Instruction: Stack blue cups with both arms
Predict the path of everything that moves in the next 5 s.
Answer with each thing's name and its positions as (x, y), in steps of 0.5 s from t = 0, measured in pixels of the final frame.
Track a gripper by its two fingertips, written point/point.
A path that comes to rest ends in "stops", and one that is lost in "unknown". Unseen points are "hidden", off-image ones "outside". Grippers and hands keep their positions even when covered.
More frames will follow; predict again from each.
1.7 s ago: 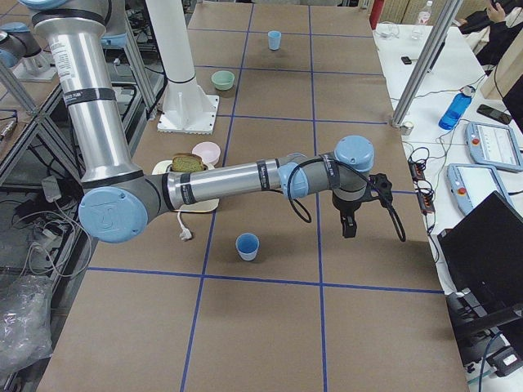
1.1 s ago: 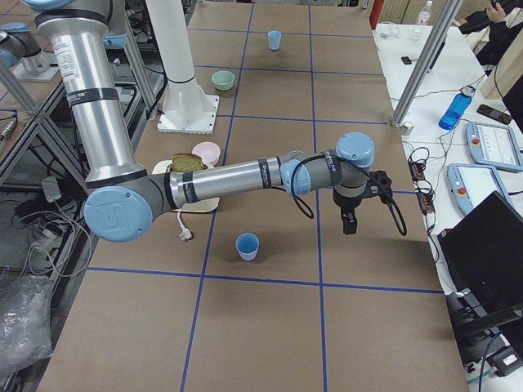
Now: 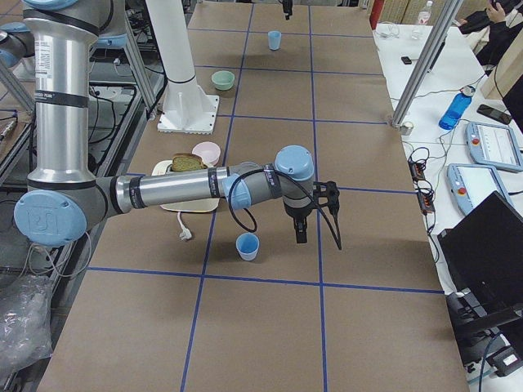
light blue cup: (275, 40) (275, 40) (275, 40) (275, 40) (275, 40) (276, 41) (280, 41) (285, 42) (290, 43) (294, 46) (297, 49)
robot's left gripper: (291, 16)/(288, 21) (285, 27)/(282, 32) (282, 30)/(279, 35) (280, 29)/(277, 34) (280, 30)/(276, 35) (278, 35)/(277, 36) (278, 37)/(278, 37) (282, 38)/(282, 38) (291, 38)/(291, 38) (297, 40)/(297, 40) (299, 44)/(299, 44)
robot's right gripper: (300, 213)/(302, 239) (288, 222)/(288, 248) (282, 223)/(282, 250) (275, 224)/(275, 251) (270, 225)/(269, 252) (268, 226)/(267, 253) (265, 228)/(264, 255) (260, 232)/(259, 258) (256, 235)/(256, 260) (249, 241)/(248, 266) (245, 245)/(245, 270)

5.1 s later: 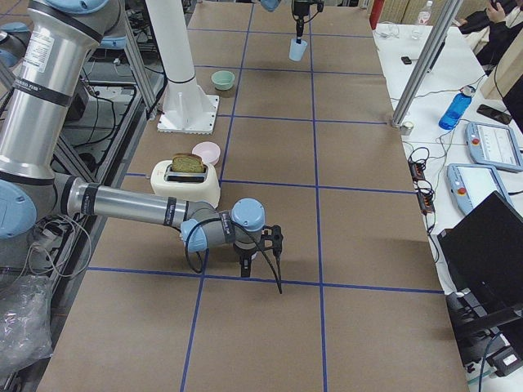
light blue cup: (247, 246) hidden hidden hidden (260, 240) (284, 215) (308, 185) (329, 157) (331, 154) (333, 150) (333, 142)
light blue cup: (297, 50) (295, 56) (294, 62) (293, 68) (292, 75) (289, 87) (286, 95) (283, 104) (281, 106) (278, 109) (276, 110)
robot's left gripper: (298, 45)/(298, 45) (296, 50)/(296, 50) (295, 57)/(295, 57) (293, 61)/(293, 61) (292, 69)/(292, 70) (289, 82)/(289, 83) (285, 94)/(285, 94) (284, 99)/(284, 99) (281, 102)/(281, 102) stops
robot's right gripper: (245, 246)/(245, 271) (245, 248)/(246, 273) (244, 251)/(245, 276) (249, 257)/(249, 267) (263, 248)/(263, 249) (288, 221)/(288, 222) (317, 189)/(317, 190) (333, 163)/(333, 164) (335, 158)/(335, 158) (336, 157)/(336, 157) (338, 151)/(338, 152)

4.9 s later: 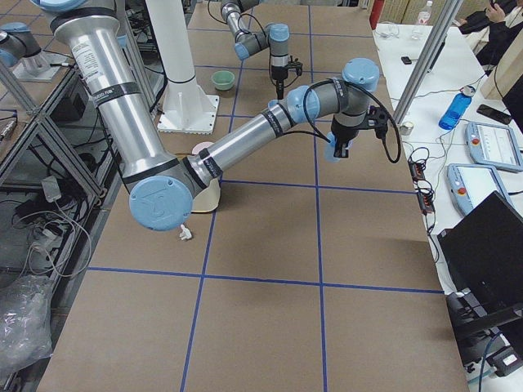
light blue cup: (334, 148) (330, 129) (326, 111) (314, 95) (301, 87) (291, 88) (287, 90) (283, 93) (280, 96) (278, 98) (277, 100)
robot's left gripper: (280, 103)/(280, 106) (283, 93)/(283, 100) (297, 75)/(296, 82) (308, 56)/(306, 62) (311, 38)/(308, 43) (310, 29)/(307, 33) (312, 19)/(309, 22) (315, 9)/(312, 11) (316, 3)/(312, 5) stops
robot's right gripper: (337, 154)/(337, 155) (336, 138)/(336, 139) (325, 116)/(325, 117) (312, 98)/(312, 99) (298, 91)/(298, 92) (288, 93)/(288, 94) (286, 97)/(286, 97) (282, 97)/(282, 98) (279, 101)/(278, 101) stops

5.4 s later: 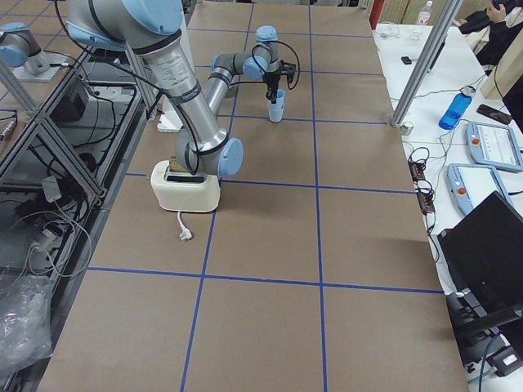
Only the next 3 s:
robot's left gripper: (315, 3)/(312, 5) (315, 3)/(311, 5) (315, 3)/(311, 5) outside/(314, 0) outside outside outside
robot's right gripper: (275, 102)/(275, 103) (281, 93)/(279, 104) (310, 87)/(308, 103) (335, 115)/(337, 135) (332, 163)/(337, 188) (316, 199)/(320, 228) (318, 222)/(320, 252)

